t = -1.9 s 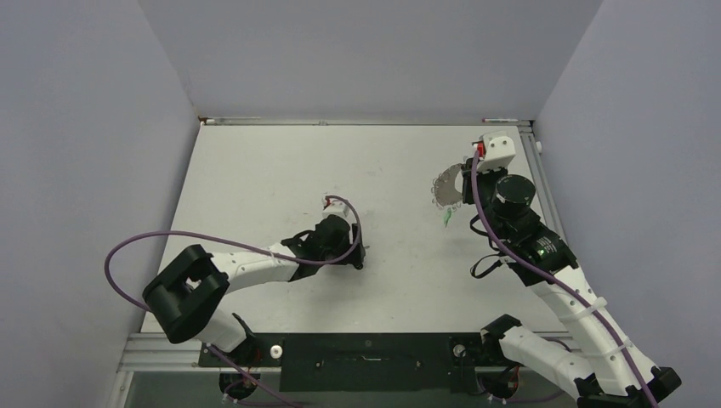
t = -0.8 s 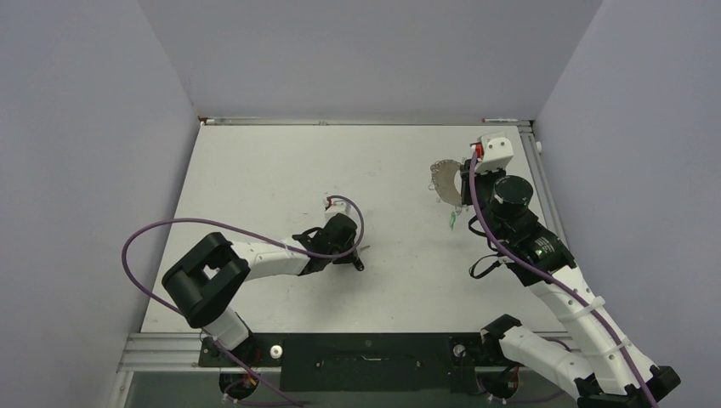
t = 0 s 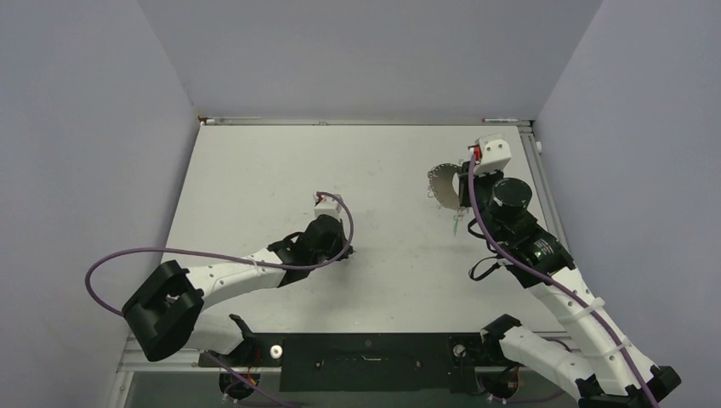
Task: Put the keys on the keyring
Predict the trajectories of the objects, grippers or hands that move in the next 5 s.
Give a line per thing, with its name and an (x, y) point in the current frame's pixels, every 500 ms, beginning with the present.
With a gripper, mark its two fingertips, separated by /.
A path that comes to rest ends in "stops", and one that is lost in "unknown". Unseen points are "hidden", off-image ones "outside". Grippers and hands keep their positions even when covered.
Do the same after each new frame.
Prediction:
metal keyring plate with small rings: (448, 187) (438, 191) (428, 206) (418, 217) (420, 219) (427, 216) (420, 220) (417, 219) stops
key with black tag: (350, 250) (344, 254) (344, 257) (347, 296) (344, 299) (344, 299) (345, 299) (347, 301) (349, 303) (350, 304) hidden
key with green tag: (456, 224) (440, 219) (439, 230) (415, 246) (417, 244) (428, 232) (415, 244) (423, 239) (419, 246) (413, 253) (419, 250)
robot's left gripper: (345, 243)/(348, 243) (339, 244)/(341, 244) (344, 245)/(346, 247) (336, 250)/(338, 253) (319, 272)/(332, 276) (317, 305)/(328, 305) (328, 303)/(340, 303) (334, 303)/(341, 303) (337, 300)/(340, 301) (342, 290)/(345, 290) (350, 280)/(352, 282)
robot's right gripper: (458, 168)/(462, 167) (448, 177)/(451, 176) (436, 191)/(439, 189) (428, 200)/(431, 198) (430, 203)/(432, 202) (431, 203)/(434, 201) (428, 204)/(430, 203) (424, 206)/(426, 205) stops

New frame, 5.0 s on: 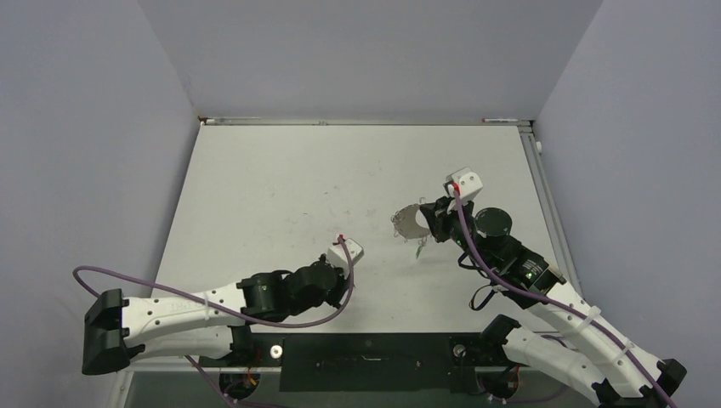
metal keyring plate with small rings: (413, 221) (413, 221) (402, 233) (395, 247) (369, 273) (361, 272) (355, 277) (354, 285) (350, 285) (343, 294) (343, 293)
key with black tag: hidden hidden (337, 280) (339, 271) (325, 239) (331, 259) (333, 265) (335, 269) (337, 272) hidden hidden
key with green tag: (419, 250) (419, 238) (398, 254) (395, 266) (374, 283) hidden hidden (353, 313) (351, 311) (339, 320) (343, 321)
robot's left gripper: (350, 280)/(352, 282) (342, 274)/(343, 277) (335, 273)/(336, 276) (336, 264)/(337, 267) (327, 239)/(328, 242) (329, 252)/(329, 255) (330, 259)/(331, 262) (333, 266)/(333, 268) (336, 269)/(336, 272) (340, 282)/(339, 284) (338, 280)/(338, 283)
robot's right gripper: (421, 206)/(424, 205) (419, 208)/(421, 207) (410, 218)/(413, 216) (398, 234)/(400, 231) (371, 261)/(372, 257) (361, 268)/(362, 265) (358, 269)/(359, 265) (355, 282)/(354, 279) (352, 286)/(352, 283) (347, 291)/(346, 288) (346, 294)/(345, 290)

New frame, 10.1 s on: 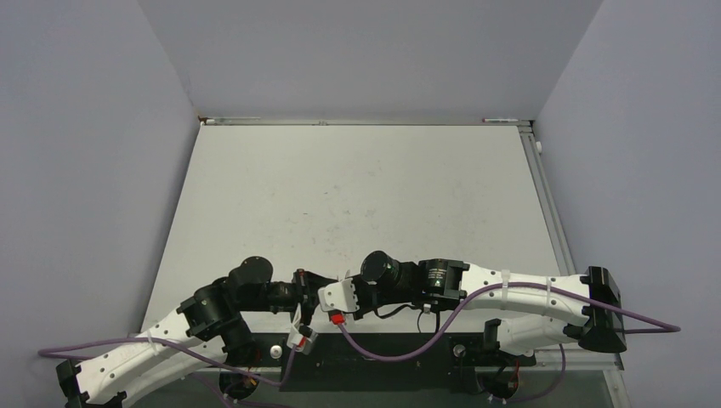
metal keyring plate with small rings: (342, 293) (342, 292) (342, 291) (341, 291) (341, 289) (346, 286) (361, 283) (384, 279) (402, 268) (404, 262) (408, 261)
key with black tag: hidden hidden hidden hidden hidden hidden (339, 282) hidden (370, 267) stops
key with green tag: hidden hidden hidden hidden hidden hidden (342, 299) hidden (418, 284) (411, 279) (403, 278)
robot's left gripper: (338, 283)/(337, 285) (338, 286)/(338, 287) (339, 287)/(338, 289) (338, 285)/(337, 287) (337, 287)/(336, 289) (334, 279)/(333, 281) (331, 243)/(333, 247) (331, 227)/(344, 239) (349, 244)/(362, 256) (370, 244)/(374, 259) (364, 249)/(365, 263)
robot's right gripper: (345, 294)/(344, 291) (346, 291)/(345, 287) (347, 289)/(346, 286) (347, 289)/(346, 285) (345, 283)/(344, 279) (344, 282)/(344, 278) (369, 277)/(369, 273) (386, 264)/(387, 261) (408, 256)/(410, 254) (412, 253)/(415, 250) (417, 246)/(420, 243)

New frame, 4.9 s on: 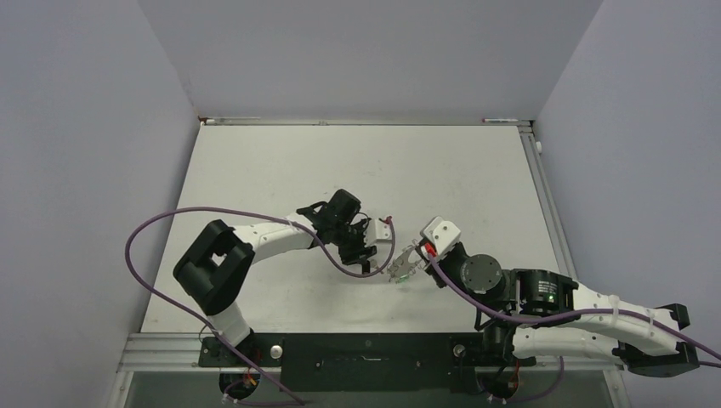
metal keyring plate with small rings: (407, 261) (421, 258) (428, 256) (426, 256) (426, 254) (425, 252) (425, 249) (407, 253) (375, 275) (356, 286) (353, 289)
key with black tag: (370, 267) (370, 267) (370, 267) (370, 267) (370, 269) (369, 258) (368, 237) (364, 228) (345, 246) (342, 263) (344, 272)
key with green tag: (401, 278) (419, 274) (428, 270) (423, 271) (429, 273) (429, 272) (427, 271) (422, 274) (379, 293) (357, 305) (351, 310)
robot's left gripper: (364, 249)/(365, 262) (368, 254)/(368, 264) (369, 255)/(369, 263) (370, 255)/(369, 263) (369, 260)/(369, 262) (366, 256)/(366, 258) (371, 227)/(371, 230) (356, 215)/(357, 218) (333, 239)/(334, 242) (337, 252)/(337, 255) (342, 263)/(342, 266)
robot's right gripper: (416, 248)/(419, 245) (432, 240)/(435, 237) (433, 241)/(435, 238) (433, 241)/(436, 238) (433, 242)/(436, 239) (433, 241)/(436, 239) (437, 236)/(440, 233) (414, 241)/(416, 238) (374, 266)/(375, 262) (357, 281)/(357, 278) (356, 281)/(356, 277)

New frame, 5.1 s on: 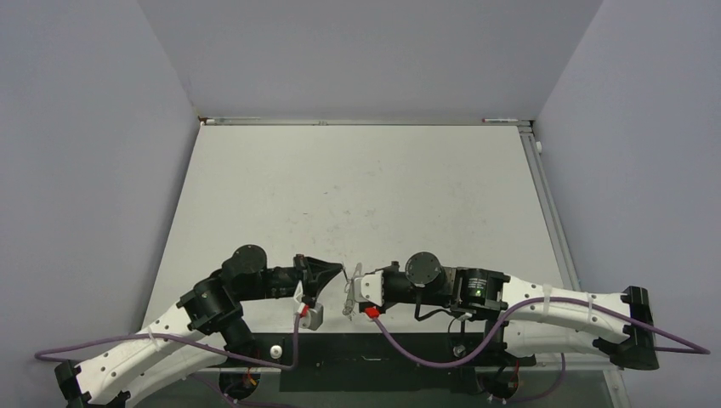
metal keyring plate with small rings: (353, 290) (350, 290) (350, 290) (350, 290) (350, 290) (350, 290) (350, 289) (350, 289) (350, 287) (352, 282) (357, 273)
key with green tag: (350, 311) (348, 310) (348, 310) (347, 310) (347, 310) (347, 310) (347, 310) (348, 310) (347, 308) (350, 301) (355, 292)
robot's left gripper: (342, 266)/(342, 268) (343, 270)/(343, 273) (344, 272)/(344, 275) (345, 277)/(344, 279) (344, 280)/(344, 282) (344, 280)/(344, 283) (343, 279)/(343, 282) (342, 279)/(342, 281) (342, 276)/(341, 283) (339, 260)/(340, 273) (337, 235)/(342, 253)
robot's right gripper: (354, 281)/(354, 278) (352, 282)/(352, 278) (351, 282)/(351, 278) (351, 282)/(351, 278) (351, 282)/(351, 279) (351, 282)/(351, 279) (351, 282)/(351, 278) (352, 281)/(351, 277) (352, 280)/(351, 276) (352, 273)/(352, 270) (361, 262)/(362, 259)

